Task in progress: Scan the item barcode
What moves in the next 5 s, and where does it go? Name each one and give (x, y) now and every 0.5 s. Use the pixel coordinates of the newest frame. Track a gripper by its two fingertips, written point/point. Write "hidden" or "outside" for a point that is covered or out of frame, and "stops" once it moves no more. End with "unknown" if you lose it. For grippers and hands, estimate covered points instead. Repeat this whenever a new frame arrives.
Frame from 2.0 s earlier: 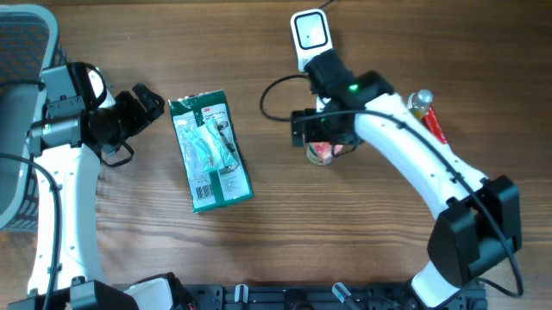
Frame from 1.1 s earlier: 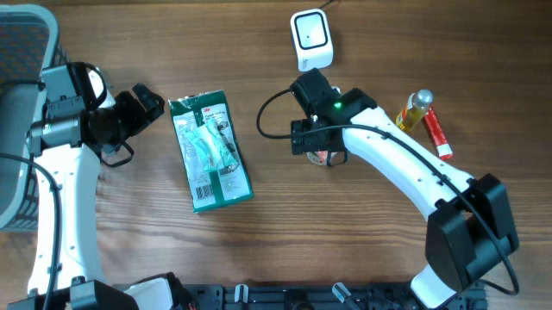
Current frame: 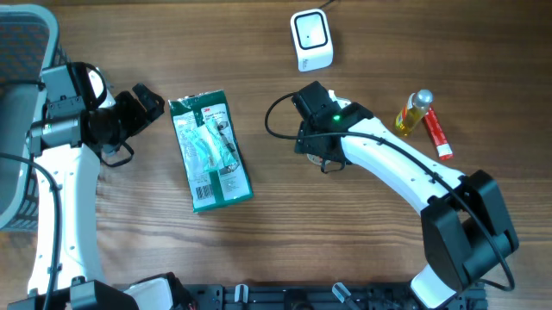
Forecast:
white jar with green lid: (321, 149) (309, 145) (296, 141) (297, 142) hidden hidden hidden hidden hidden (448, 88) (448, 84)
robot's right gripper: (307, 143)/(338, 150) (306, 127)/(333, 132) (298, 141)/(319, 145) (302, 130)/(322, 136) outside (301, 7)/outside (304, 17)/(331, 12) (295, 16)/(322, 8) (432, 17)/(464, 24) (438, 79)/(463, 89) (435, 73)/(467, 86)

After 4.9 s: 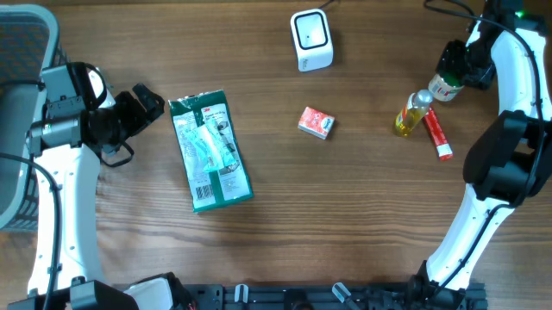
small red and white box: (317, 123) (317, 123) (317, 123) (317, 142) hidden hidden hidden (319, 32) (307, 34) (323, 15) (390, 168)
robot's right gripper: (439, 71)/(465, 81) (430, 56)/(461, 66) (308, 98)/(326, 93) (307, 131)/(327, 127) (309, 144)/(320, 137) (305, 147)/(317, 137) (305, 146)/(313, 137) (312, 41)/(313, 40) (310, 32)/(310, 32) (327, 10)/(328, 10) (384, 160)/(384, 160)

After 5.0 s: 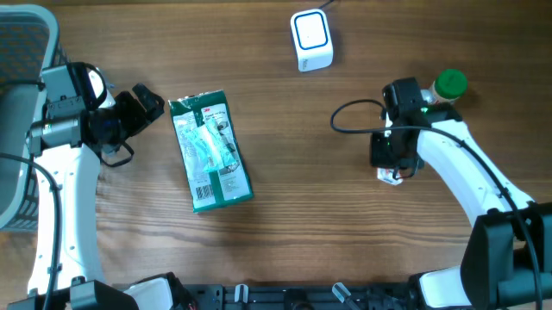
small red and white box: (390, 168) (386, 163) (383, 158) (383, 158) hidden (383, 158) (383, 158) (383, 158) hidden hidden hidden
small teal packet: (210, 146) (210, 146) (210, 146) (236, 127) (289, 138) (305, 146) (291, 155) (286, 156) (288, 158) (289, 156) (290, 153)
robot's left gripper: (129, 128)/(161, 101) (129, 128)/(161, 101) (129, 128)/(161, 101) (129, 128)/(161, 101) (129, 128)/(161, 101) (129, 128)/(161, 101) (184, 109)/(217, 94) (266, 134)/(266, 134) (278, 148)/(278, 148) (269, 131)/(269, 131) (273, 146)/(273, 146)
robot's right gripper: (384, 160)/(384, 160) (321, 129)/(341, 125) (211, 153)/(227, 140) (235, 142)/(236, 142) (298, 154)/(308, 142) (315, 129)/(331, 123) (291, 144)/(298, 143) (301, 148)/(306, 149) (292, 176)/(293, 176) (288, 149)/(288, 149) (303, 147)/(303, 147)

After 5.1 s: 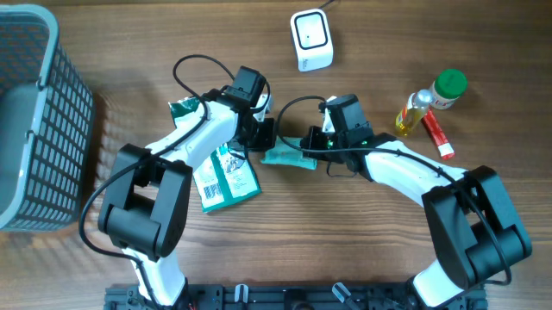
robot's left gripper: (269, 146)/(269, 146) (259, 138)/(259, 138) (251, 134)/(251, 134) (256, 132)/(256, 132) (253, 132)/(254, 132) (255, 132)/(255, 132) (256, 137)/(256, 137) (267, 146)/(267, 146) (268, 142)/(268, 142) (278, 150)/(278, 150) (259, 139)/(259, 139)
robot's right gripper: (303, 143)/(304, 144) (310, 141)/(321, 142) (281, 173)/(296, 175) (297, 151)/(314, 151) (295, 148)/(310, 148) (283, 177)/(300, 179) (296, 142)/(313, 145) (295, 140)/(310, 141) (290, 137)/(305, 138) (291, 148)/(305, 150) (288, 150)/(300, 152)

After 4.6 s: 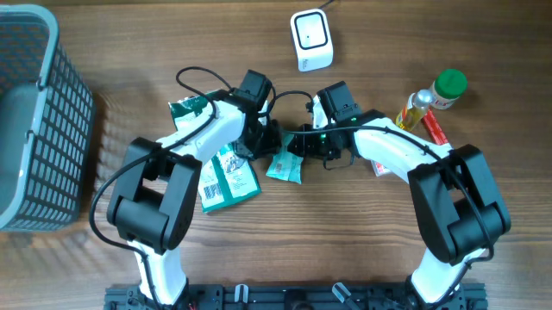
small teal packet: (287, 158) (287, 158) (286, 158) (285, 156) (283, 153) (286, 98) (290, 29) (318, 7) (321, 21) (318, 27) (319, 25)
robot's left gripper: (275, 153)/(275, 153) (257, 133)/(257, 133) (283, 147)/(283, 147) (278, 150)/(278, 150) (272, 144)/(272, 144) (197, 112)/(198, 111) (158, 121)/(190, 100) stops
robot's right gripper: (289, 149)/(303, 151) (289, 150)/(301, 152) (290, 155)/(305, 159) (286, 146)/(298, 149) (291, 146)/(292, 146) (291, 144)/(292, 144) (301, 23)/(302, 22) outside (304, 10)/(304, 9) stops

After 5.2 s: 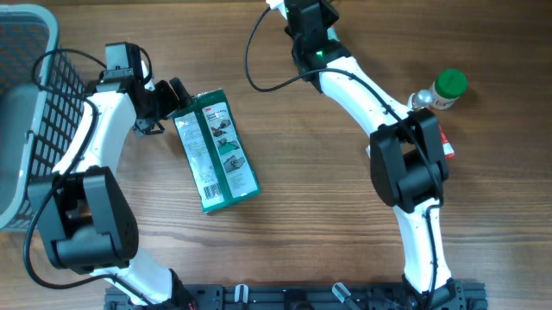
small teal packet: (319, 24) (338, 44) (353, 60) (353, 60) (356, 53) (364, 72) (356, 124) (364, 144) stops
green and white 3M package: (215, 150) (215, 150) (215, 150) (215, 150) (215, 150) (215, 150) (215, 150) (215, 150) (219, 150) (241, 151) (249, 152)
robot's left gripper: (158, 121)/(190, 99) (158, 120)/(190, 99) (158, 121)/(190, 99) (158, 121)/(190, 99) (158, 121)/(190, 99) (158, 121)/(190, 99) (158, 120)/(190, 99) (158, 121)/(190, 99) (160, 122)/(189, 102) (212, 148)/(212, 148) (236, 144)/(236, 144)
robot's right gripper: (314, 1)/(314, 0) (331, 5)/(334, 2) (370, 42)/(389, 34) (352, 60)/(367, 53) (353, 64)/(360, 60) (400, 36)/(401, 35) (340, 144)/(341, 144) (347, 126)/(369, 121) (256, 137)/(274, 130) (262, 143)/(282, 138) (273, 139)/(291, 138)

